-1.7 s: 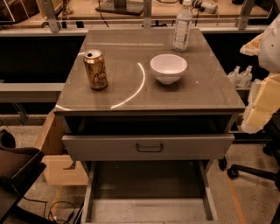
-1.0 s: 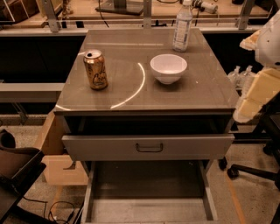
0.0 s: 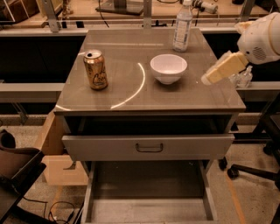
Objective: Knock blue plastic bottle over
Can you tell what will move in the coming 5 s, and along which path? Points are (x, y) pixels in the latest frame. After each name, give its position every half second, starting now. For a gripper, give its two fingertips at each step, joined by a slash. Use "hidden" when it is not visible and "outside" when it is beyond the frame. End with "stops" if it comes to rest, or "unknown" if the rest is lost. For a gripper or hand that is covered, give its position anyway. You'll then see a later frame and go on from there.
robot gripper: (204, 81)/(204, 78) (192, 68)/(191, 64) (187, 61)/(186, 58) (184, 56)/(184, 52) (178, 42)/(181, 39) (175, 39)/(180, 35) (171, 36)/(180, 31) (169, 34)/(179, 29) (167, 33)/(178, 28) (165, 33)/(177, 26) (163, 31)/(178, 24)

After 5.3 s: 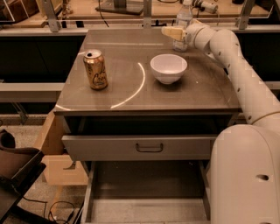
clear plastic bottle with blue label: (183, 26) (178, 27) (177, 27) (178, 26) (183, 23) (188, 20) (192, 17) (193, 16) (194, 16) (191, 20) (187, 30)
robot gripper: (163, 31)/(178, 23) (167, 28)/(175, 25) (168, 28)/(174, 26) (169, 28)/(175, 25) (174, 26)/(180, 23) (179, 25)/(184, 22) (183, 25)/(189, 20) (184, 25)/(190, 20) (185, 25)/(190, 19) (183, 30)/(188, 24) (181, 39)/(185, 32)

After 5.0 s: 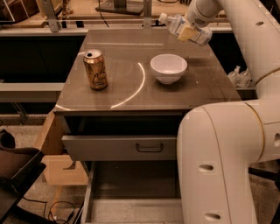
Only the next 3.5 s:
clear plastic bottle with blue label: (187, 30) (184, 37) (181, 43) (179, 49) (176, 54) (175, 57) (175, 58) (174, 60)
white bowl: (168, 69) (168, 69) (168, 69) (168, 70) (167, 71) (166, 72) (166, 72) (165, 76)
robot gripper: (181, 39)/(185, 32) (179, 46)/(182, 39) (177, 53)/(180, 45) (177, 57)/(179, 49) (176, 61)/(177, 52) (176, 63)/(176, 55) (175, 63)/(176, 55) (176, 67)/(175, 51)

